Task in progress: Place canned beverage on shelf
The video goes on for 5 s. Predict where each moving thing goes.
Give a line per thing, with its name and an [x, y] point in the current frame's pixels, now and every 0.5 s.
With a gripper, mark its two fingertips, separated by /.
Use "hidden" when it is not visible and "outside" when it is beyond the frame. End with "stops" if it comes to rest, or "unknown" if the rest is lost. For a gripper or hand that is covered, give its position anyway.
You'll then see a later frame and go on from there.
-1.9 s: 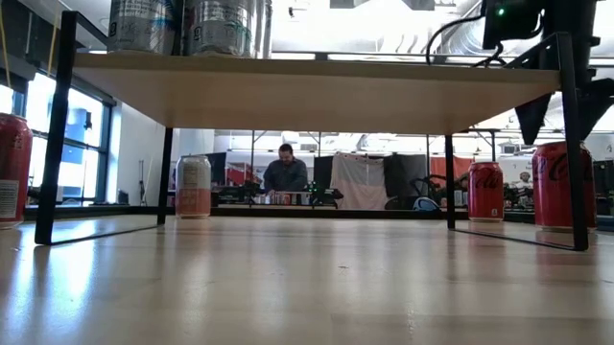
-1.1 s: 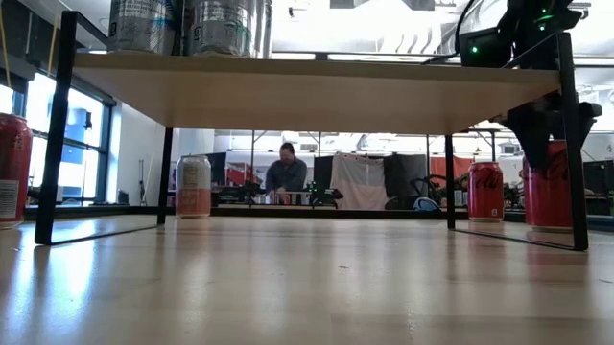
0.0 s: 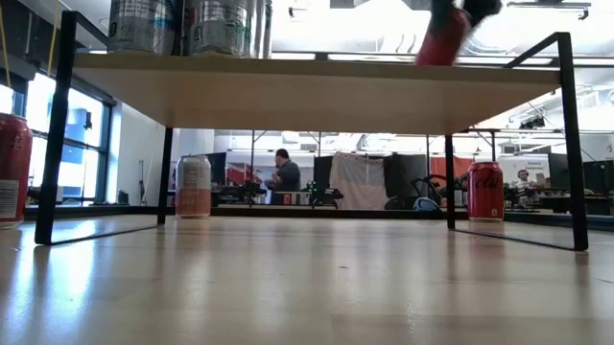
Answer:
red Coca-Cola can: [441, 45] [389, 40] [355, 39] [349, 42] [344, 46] [342, 47] [342, 47] [342, 47] [335, 46] [319, 49] [311, 49]
black robot gripper: [435, 34]/[460, 35] [384, 30]/[404, 33] [350, 28]/[368, 32] [342, 29]/[363, 33] [335, 29]/[359, 33] [342, 34]/[362, 37] [360, 42]/[372, 43] [377, 50]/[381, 49] [362, 44]/[366, 46] [342, 41]/[348, 46] [334, 36]/[341, 41]

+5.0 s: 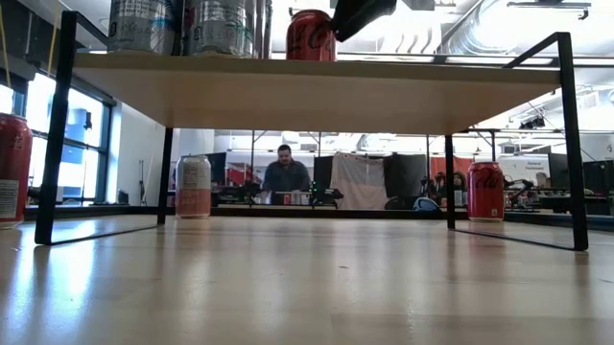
black robot gripper: [334, 36]/[341, 41] outside outside [461, 76]/[491, 77] [452, 121]/[488, 122] [454, 148]/[486, 146] [459, 155]/[486, 152] [462, 154]/[486, 150] [465, 156]/[485, 150] [464, 163]/[483, 158] [460, 169]/[479, 165]

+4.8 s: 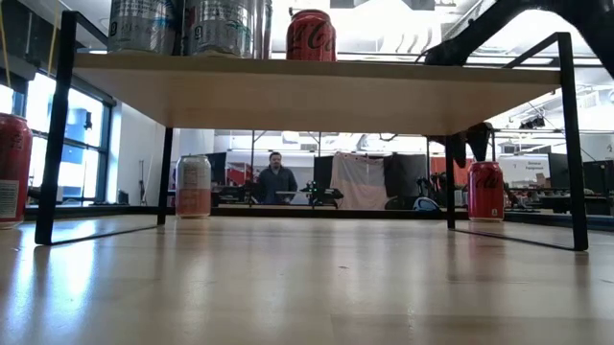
red Coca-Cola can: [485, 192] [476, 190] [466, 188] [456, 187] [428, 184] [406, 189] [391, 190] [387, 190] [386, 190] [377, 150] [372, 75]
black robot gripper: [461, 168]/[482, 164] [457, 171]/[475, 167] [452, 173]/[468, 170] [447, 176]/[460, 172] [419, 170]/[432, 167] [402, 171]/[414, 168] [392, 166]/[405, 165] [384, 167]/[394, 166] [386, 182]/[391, 178] [377, 144]/[382, 141] [374, 67]/[382, 68]

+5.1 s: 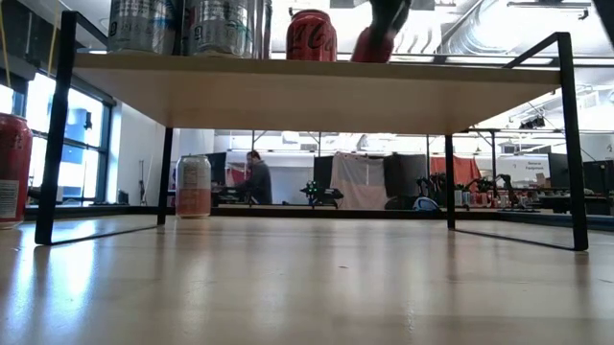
red Coca-Cola can: [371, 58] [387, 28] [404, 11] [385, 16] [396, 20] [397, 21] [423, 20] [454, 19] [463, 22] [449, 23] [447, 22]
black robot gripper: [373, 51]/[383, 52] outside outside outside [395, 4]/[416, 12] [392, 3]/[415, 12] outside outside [455, 6]/[483, 10] [441, 7]/[469, 12] [437, 11]/[465, 20]

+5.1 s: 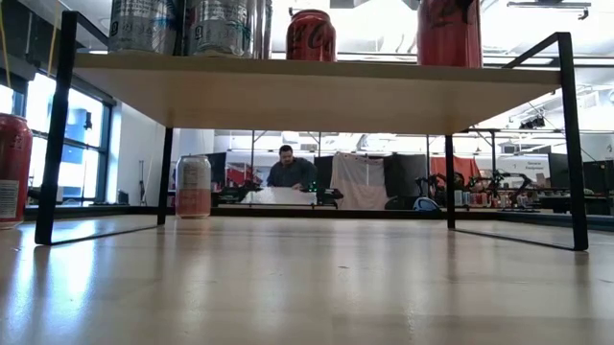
red Coca-Cola can: [449, 22] [449, 22] [449, 22] [445, 22] [419, 21] [387, 20] [356, 19] [336, 18] [320, 17] [313, 17] [312, 17]
black robot gripper: [437, 11]/[466, 23] outside outside [473, 26]/[478, 30] [447, 26]/[452, 30] [410, 19]/[414, 23] [383, 20]/[389, 23] [357, 8]/[363, 11] [342, 5]/[347, 9] outside [329, 11]/[336, 15]

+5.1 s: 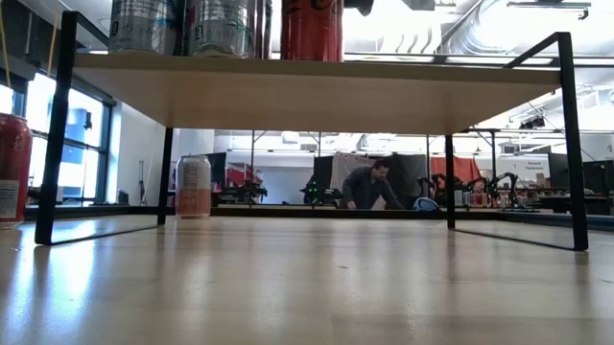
black robot gripper: [329, 11]/[336, 15] [321, 25]/[330, 29] [320, 23]/[328, 26] [321, 18]/[329, 21] [321, 17]/[329, 21] [315, 22]/[323, 26] [315, 21]/[323, 25] outside outside outside outside

